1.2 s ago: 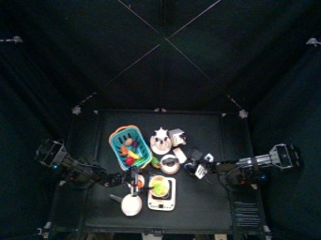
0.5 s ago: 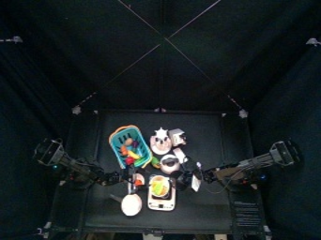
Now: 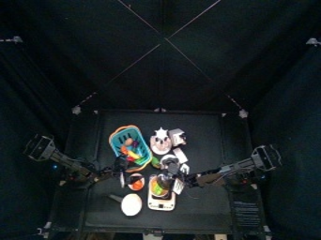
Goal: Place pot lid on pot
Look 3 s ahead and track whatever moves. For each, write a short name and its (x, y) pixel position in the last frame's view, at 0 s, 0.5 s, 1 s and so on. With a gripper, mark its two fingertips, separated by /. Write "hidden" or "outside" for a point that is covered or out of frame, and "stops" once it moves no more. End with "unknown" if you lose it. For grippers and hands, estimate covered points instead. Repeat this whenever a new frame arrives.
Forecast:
transparent pot lid: (165, 181) (160, 185) stops
robot's right gripper: (167, 184)/(170, 177) (162, 192)/(164, 184) (159, 190)/(161, 182) (158, 189)/(160, 181) (158, 190)/(160, 182) (158, 190)/(160, 182) (159, 190)/(161, 179)

